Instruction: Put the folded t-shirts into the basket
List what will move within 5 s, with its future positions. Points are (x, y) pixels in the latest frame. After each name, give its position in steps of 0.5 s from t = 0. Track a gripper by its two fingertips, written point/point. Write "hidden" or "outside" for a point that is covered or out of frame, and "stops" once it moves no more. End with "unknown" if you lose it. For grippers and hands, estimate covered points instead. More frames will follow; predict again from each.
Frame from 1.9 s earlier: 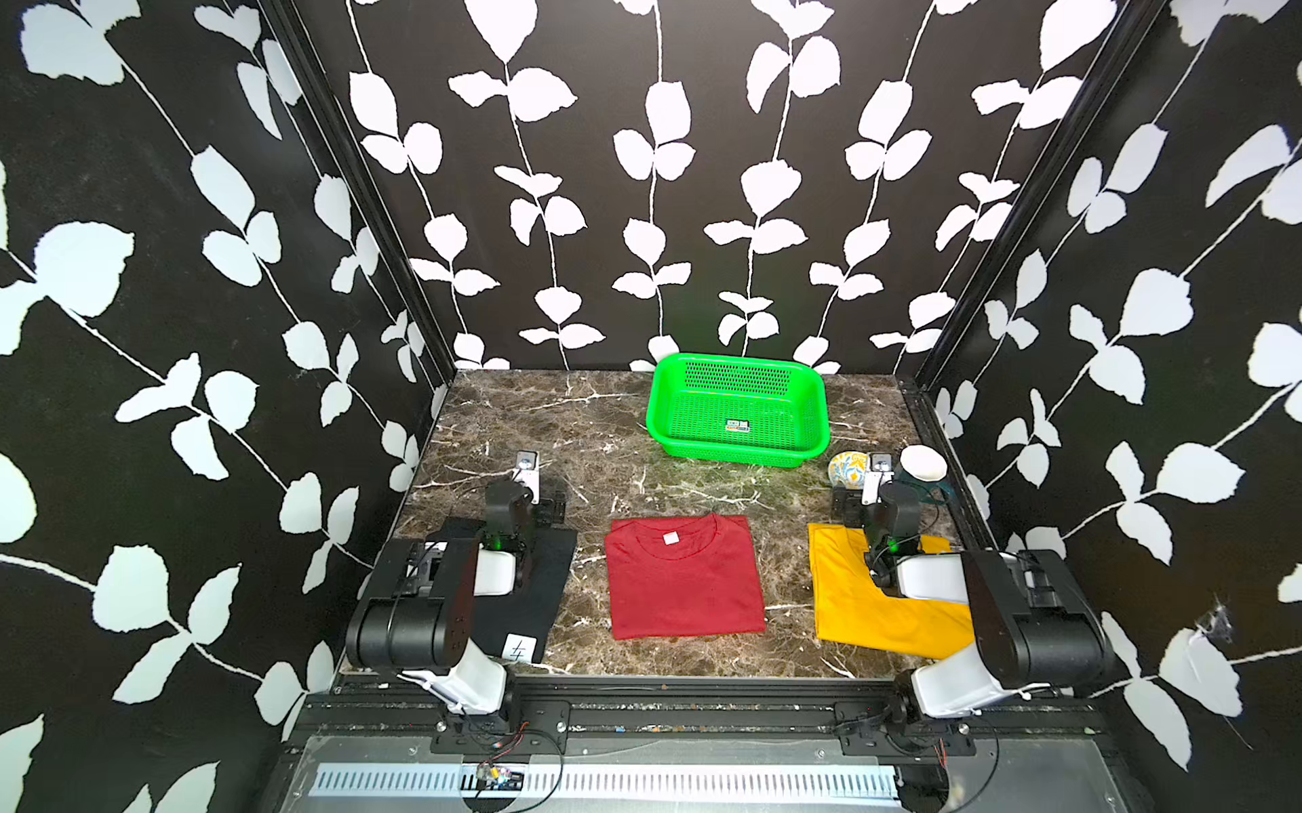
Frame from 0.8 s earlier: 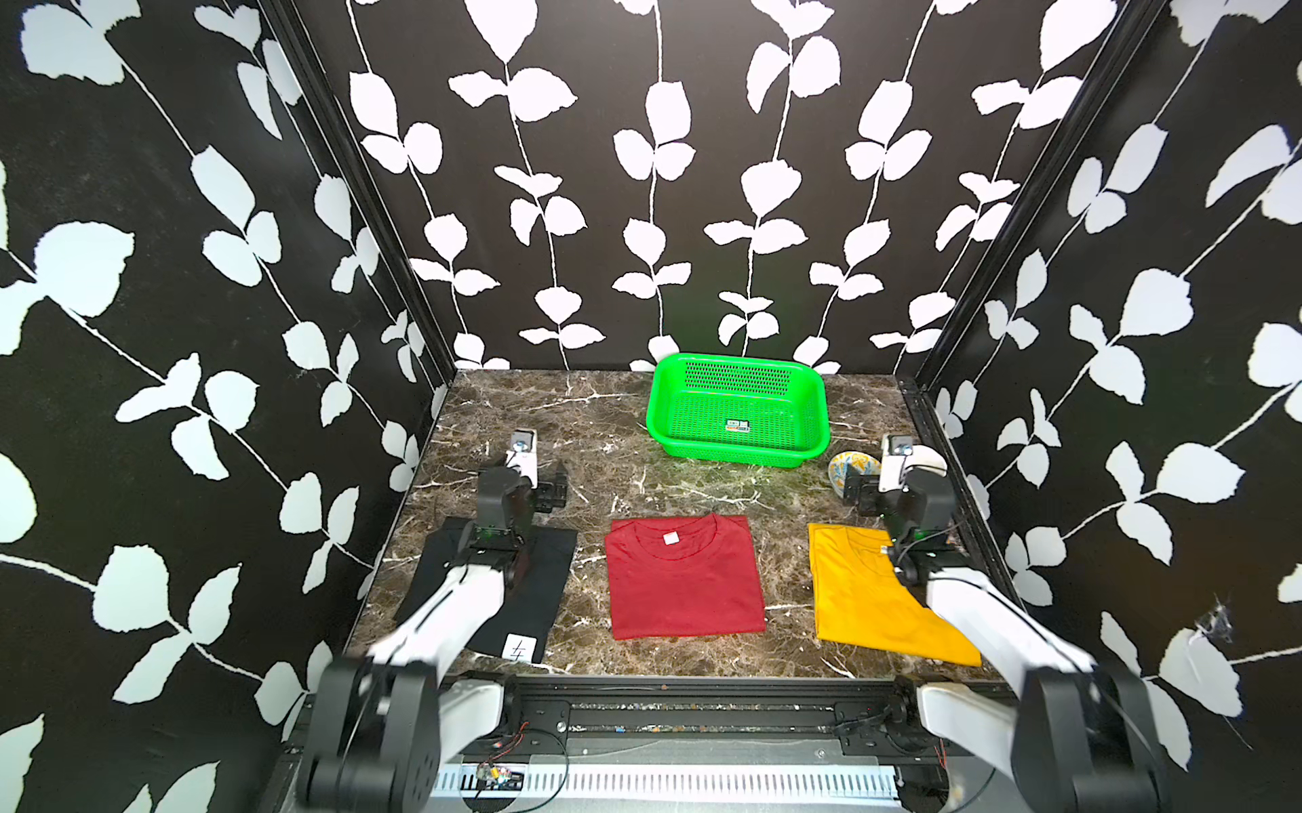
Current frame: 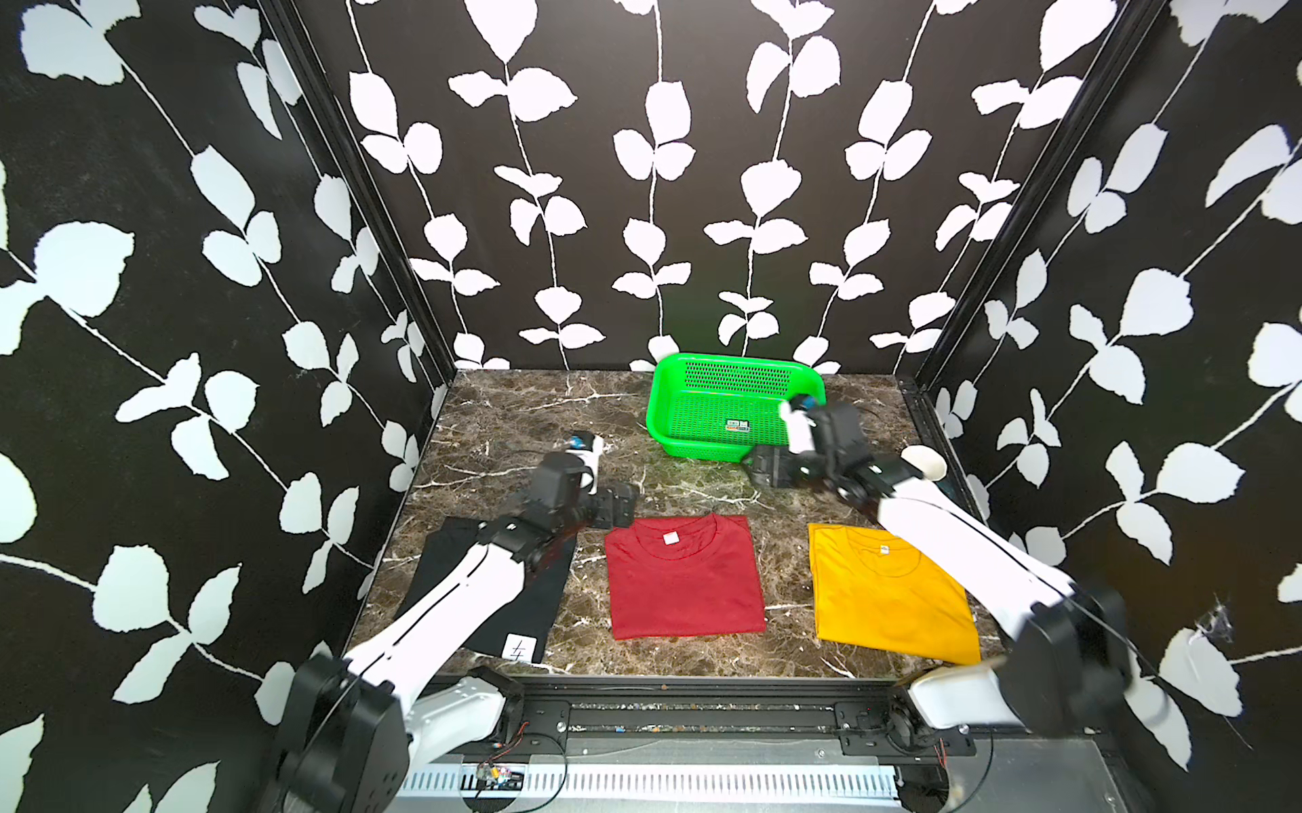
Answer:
green plastic basket: (738, 411) (738, 411) (738, 411) (738, 411) (732, 411) (718, 425) (704, 427) (677, 427) stops
red folded t-shirt: (684, 575) (684, 575) (684, 575) (684, 575) (684, 575) (684, 575) (684, 575) (684, 575) (684, 575) (684, 575) (710, 590)
left gripper: (633, 490)/(629, 520) (608, 493)/(607, 526) (591, 496)/(593, 526) (582, 493)/(587, 524) (582, 490)/(586, 520) (580, 498)/(582, 528) (580, 498)/(584, 528) (582, 494)/(588, 528) (596, 494)/(600, 528) (614, 508)/(614, 541) (638, 533)/(631, 562)
right gripper: (751, 451)/(751, 482) (675, 426)/(675, 451) (647, 436)/(650, 459) (633, 428)/(641, 452) (625, 431)/(633, 453) (645, 472)/(657, 490) (651, 488)/(673, 502) (659, 498)/(681, 510) (673, 504)/(698, 520) (669, 569)/(684, 596) (727, 616)/(739, 644)

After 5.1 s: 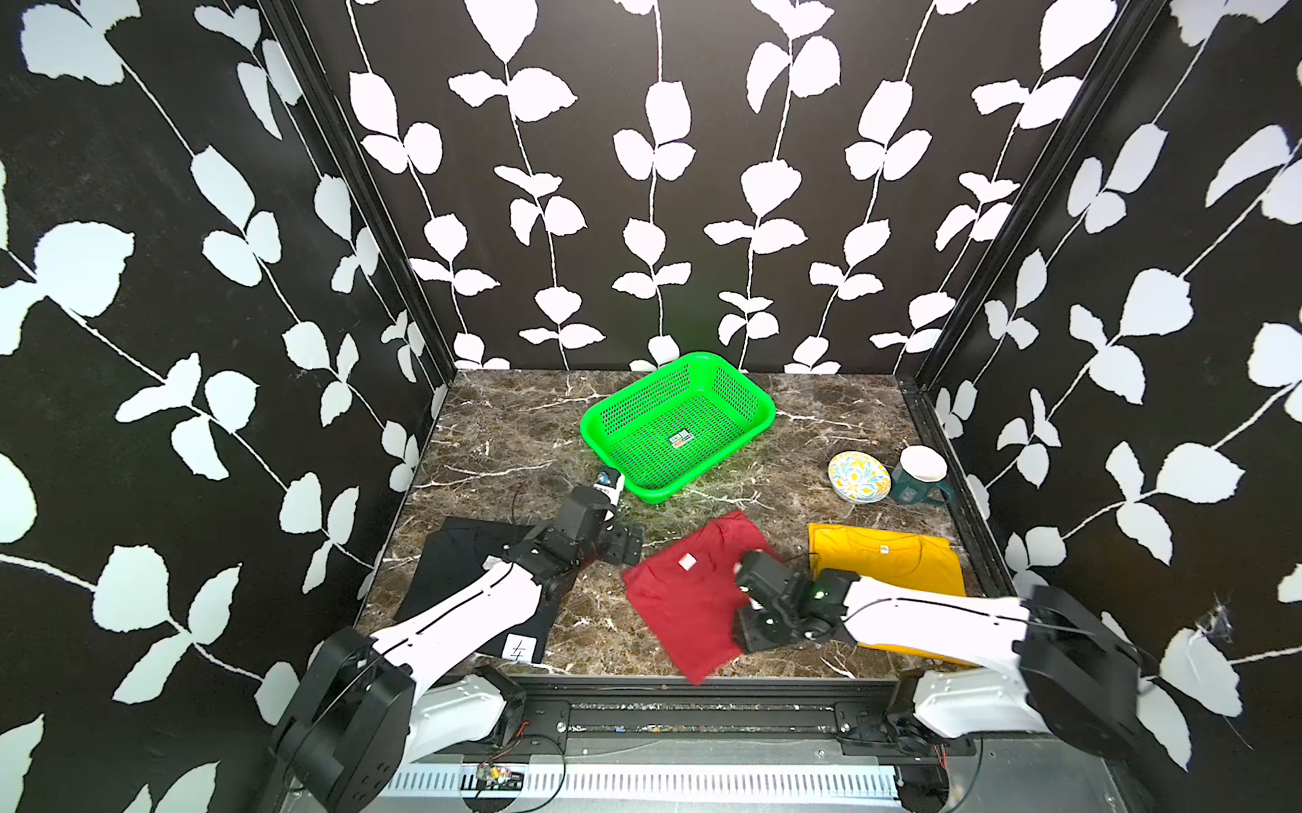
red folded t-shirt: (714, 591) (732, 604) (734, 604) (736, 605) (744, 609) (752, 615) (753, 620) (749, 622) (737, 597) (720, 532) (712, 494)
left gripper: (641, 537)/(633, 565) (671, 569)/(659, 598) (681, 604)/(665, 634) (676, 600)/(660, 631) (685, 613)/(665, 641) (705, 635)/(686, 661) (706, 638)/(692, 661) (696, 646)/(688, 659) (694, 638)/(686, 648) (683, 571)/(677, 581) (670, 511)/(664, 519)
right gripper: (734, 622)/(747, 650) (781, 557)/(785, 593) (777, 535)/(781, 573) (764, 524)/(766, 563) (735, 507)/(735, 544) (710, 502)/(713, 533) (688, 522)/(702, 547) (708, 535)/(718, 543) (740, 507)/(749, 516) (764, 460)/(772, 469) (744, 423)/(752, 431)

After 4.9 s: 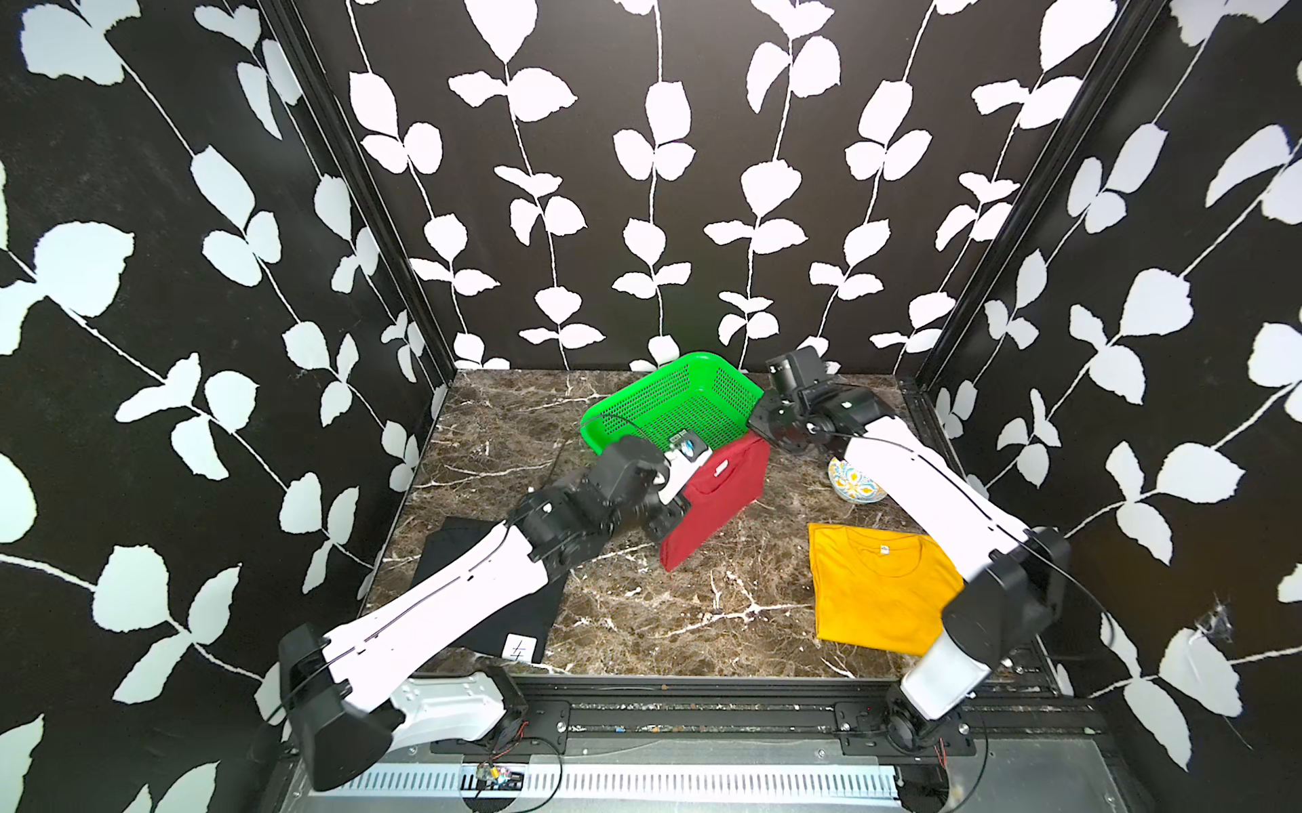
green plastic basket: (677, 427) (677, 427) (681, 436) (694, 461) (687, 478) (681, 478) (681, 478) (675, 467) (664, 465) (676, 470) (708, 483)
red folded t-shirt: (714, 498) (704, 478) (711, 492) (730, 526) (732, 540) (747, 533) (726, 506) (708, 498) (711, 498) (728, 500) (757, 505)
left gripper: (673, 520)/(667, 528) (657, 474)/(651, 482) (663, 498)/(657, 506) (677, 541)/(671, 549) (680, 554)/(674, 562) (698, 547)/(692, 555) (671, 514)/(665, 522) (649, 494)/(643, 502) (655, 508)/(649, 517) (675, 520)/(669, 528) (707, 530)/(701, 539)
right gripper: (751, 425)/(759, 433) (718, 417)/(726, 425) (721, 443)/(729, 451) (743, 472)/(751, 480) (754, 478)/(762, 486) (777, 461)/(785, 470) (736, 433)/(745, 441) (704, 427)/(712, 435) (697, 437)/(705, 445) (704, 441)/(713, 449) (724, 441)/(732, 449)

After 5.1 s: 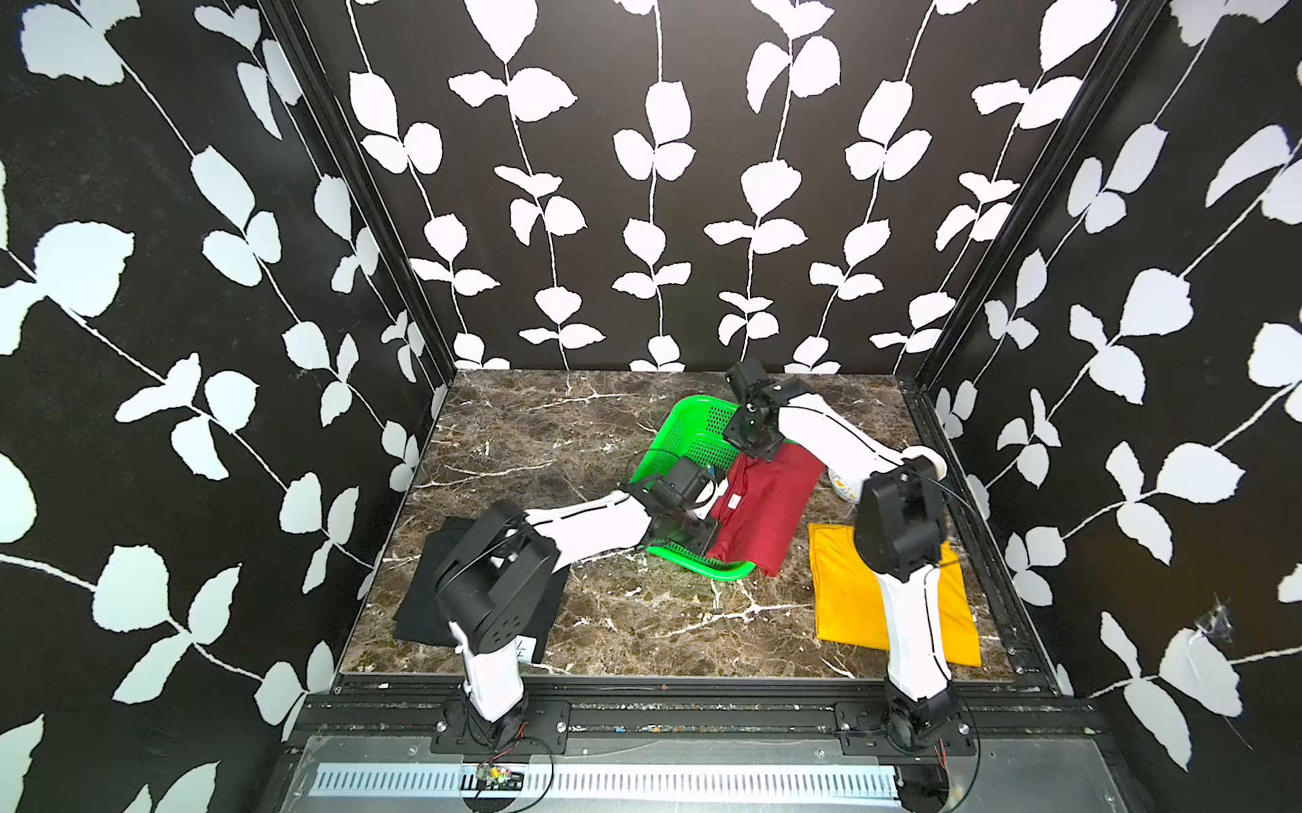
green plastic basket: (714, 486) (693, 483) (680, 482) stops
red folded t-shirt: (763, 506) (746, 490) (741, 482) (714, 485) (693, 497) (690, 498) (677, 492) stops
yellow folded t-shirt: (891, 591) (891, 591) (891, 591) (891, 591) (891, 591) (891, 591) (891, 591) (891, 591) (887, 591) (841, 610) (841, 613)
left gripper: (714, 533)/(708, 541) (716, 510)/(710, 518) (705, 506)/(698, 514) (662, 500)/(656, 509) (653, 515)/(647, 523) (653, 514)/(639, 541) (641, 494)/(627, 525) (710, 559)/(694, 587) (735, 572)/(711, 599) (733, 569)/(710, 598) (769, 585)/(747, 612)
right gripper: (728, 441)/(736, 449) (756, 411)/(764, 419) (751, 401)/(759, 409) (705, 410)/(713, 418) (689, 426)/(697, 434) (677, 421)/(698, 437) (688, 417)/(710, 437) (789, 482)/(810, 504) (805, 556)/(823, 577) (785, 628)/(805, 646) (834, 580)/(858, 604)

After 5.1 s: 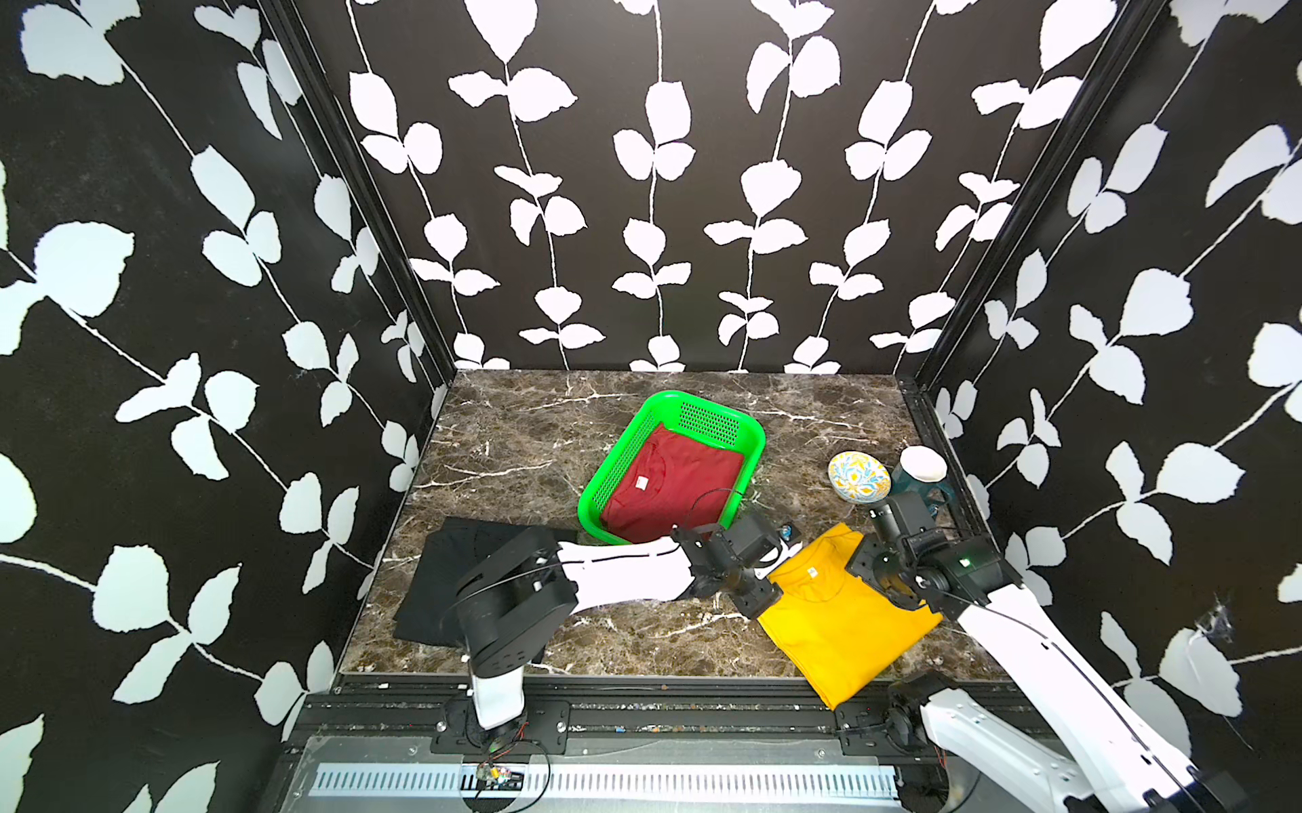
yellow folded t-shirt: (842, 614) (844, 614) (844, 614) (845, 615) (850, 620) (849, 622) (843, 622) (807, 582) (759, 513) (729, 491) (712, 493)
left gripper: (779, 589)/(757, 616) (781, 589)/(760, 618) (781, 582)/(760, 610) (780, 581)/(760, 608) (787, 598)/(765, 622) (790, 608)/(772, 627) (788, 616)/(775, 630) (771, 608)/(761, 619) (732, 564)/(725, 574) (681, 518)/(675, 526) (654, 507)/(648, 515)
right gripper: (848, 565)/(873, 591) (843, 556)/(867, 582) (835, 550)/(859, 575) (827, 544)/(851, 566) (810, 528)/(834, 551) (803, 523)/(825, 542) (809, 529)/(822, 539) (799, 495)/(809, 503) (770, 437)/(778, 445) (728, 409)/(736, 417) (694, 416)/(703, 424)

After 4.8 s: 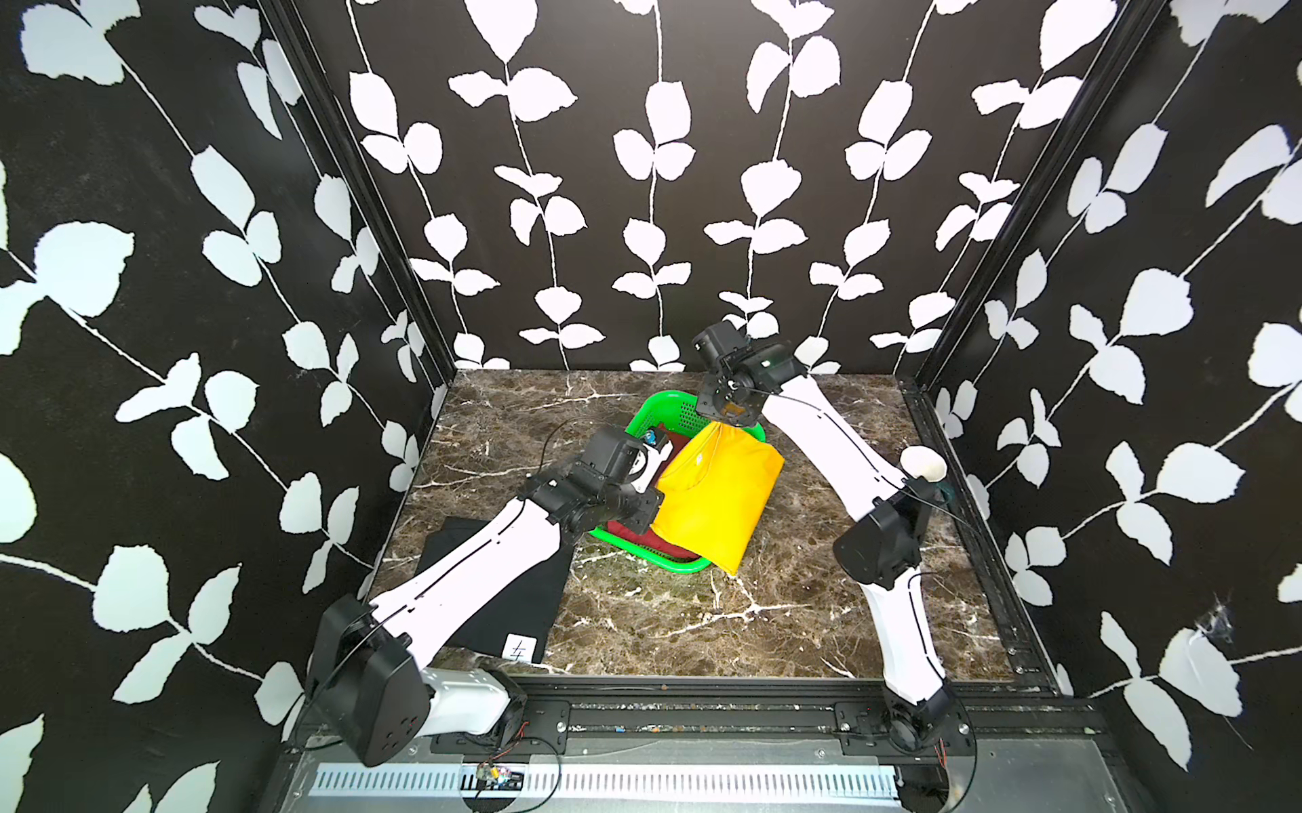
green plastic basket: (673, 480) (673, 480) (673, 480) (676, 480) (677, 480) (676, 480) (674, 480) (688, 451) stops
yellow folded t-shirt: (716, 494) (706, 493) (688, 498) (684, 494) (679, 492) (674, 492) (673, 490) (685, 459) stops
black folded t-shirt: (486, 587) (486, 587) (486, 587) (486, 587) (486, 587) (486, 587) (486, 587) (486, 587) (486, 587) (486, 587) (529, 585)
left gripper: (659, 506)/(653, 514) (649, 509)/(642, 518) (647, 514)/(639, 535) (640, 512)/(629, 538) (627, 508)/(615, 537) (603, 500)/(593, 530) (536, 519)/(522, 549) (521, 538)/(500, 565) (520, 531)/(499, 559) (502, 511)/(482, 537) (509, 500)/(486, 528)
right gripper: (704, 413)/(712, 421) (684, 419)/(695, 428) (671, 425)/(692, 439) (669, 413)/(690, 429) (674, 406)/(696, 424) (663, 454)/(678, 477) (641, 534)/(662, 554) (633, 502)/(653, 524) (598, 527)/(617, 549) (539, 612)/(558, 632) (578, 628)/(596, 650)

